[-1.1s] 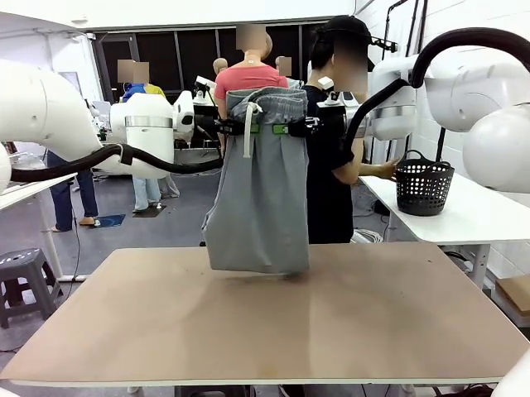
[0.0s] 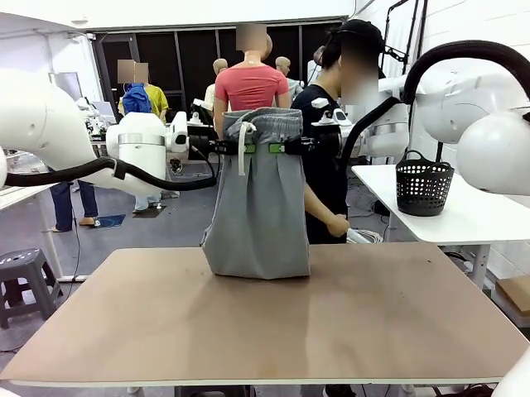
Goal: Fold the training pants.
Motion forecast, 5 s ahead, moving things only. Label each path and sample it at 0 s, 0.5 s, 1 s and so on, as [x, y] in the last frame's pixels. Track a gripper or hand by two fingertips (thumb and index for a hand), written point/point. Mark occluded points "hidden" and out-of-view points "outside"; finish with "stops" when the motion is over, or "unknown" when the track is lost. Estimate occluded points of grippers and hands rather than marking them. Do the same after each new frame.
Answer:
gray training pants: [258, 197] [258, 217] [258, 221] [258, 234] [258, 258] [258, 271] [258, 270] [258, 271] [258, 276] [257, 281] [257, 282]
human hand: [349, 224]/[345, 231] [343, 241]/[341, 247] outside [369, 222]/[365, 232] outside outside outside outside outside outside outside
robot's left gripper: [256, 145]/[255, 145] [255, 176]/[254, 176] [255, 183]/[255, 183] [255, 194]/[254, 194] [252, 234]/[252, 235] [252, 250]/[251, 251] [251, 249]/[251, 250] [253, 247]/[252, 248] [255, 260]/[254, 261] stops
robot's right gripper: [268, 145]/[269, 146] [271, 175]/[271, 175] [271, 181]/[271, 181] [272, 192]/[273, 192] [273, 230]/[274, 229] [271, 247]/[271, 246] [271, 246]/[271, 245] [271, 243]/[272, 243] [273, 257]/[273, 256] stops

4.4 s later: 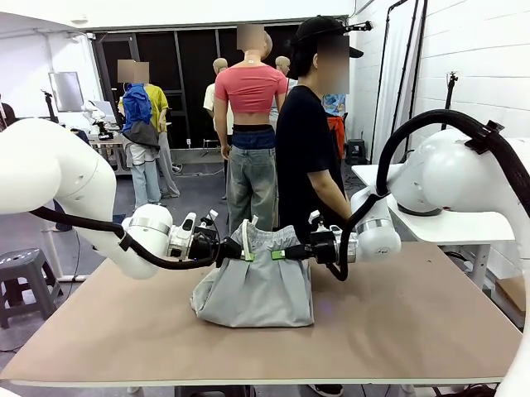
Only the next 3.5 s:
robot's left gripper: [254, 260]/[253, 261] [255, 257]/[254, 258] [254, 264]/[253, 266] [249, 266]/[246, 272] [241, 259]/[233, 273] [209, 239]/[196, 258] [201, 225]/[188, 244] [201, 227]/[189, 246]
robot's right gripper: [271, 257]/[271, 257] [272, 255]/[271, 255] [271, 262]/[271, 261] [277, 263]/[276, 259] [293, 258]/[287, 247] [313, 241]/[304, 229] [322, 224]/[312, 214] [324, 225]/[313, 214]

